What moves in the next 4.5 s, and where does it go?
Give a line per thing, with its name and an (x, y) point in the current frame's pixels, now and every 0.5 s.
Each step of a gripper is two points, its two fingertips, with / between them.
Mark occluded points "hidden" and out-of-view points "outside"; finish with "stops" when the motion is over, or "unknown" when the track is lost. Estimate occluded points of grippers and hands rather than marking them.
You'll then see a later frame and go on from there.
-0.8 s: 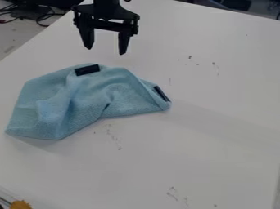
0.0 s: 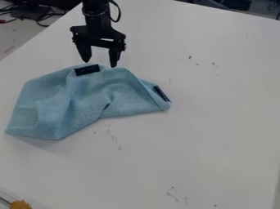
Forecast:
light blue cloth: (83, 99) (83, 99) (83, 99) (82, 101) (82, 101) (88, 91) (96, 84) (104, 97) (116, 114) (126, 127)
black robot gripper: (86, 62)/(113, 67) (84, 62)/(109, 67) (84, 67)/(108, 72) (89, 73)/(101, 75) (91, 75)/(97, 75) (96, 57)/(101, 57) (107, 44)/(113, 45) (121, 58)/(132, 59) (131, 76)/(152, 76) (140, 90)/(168, 90)

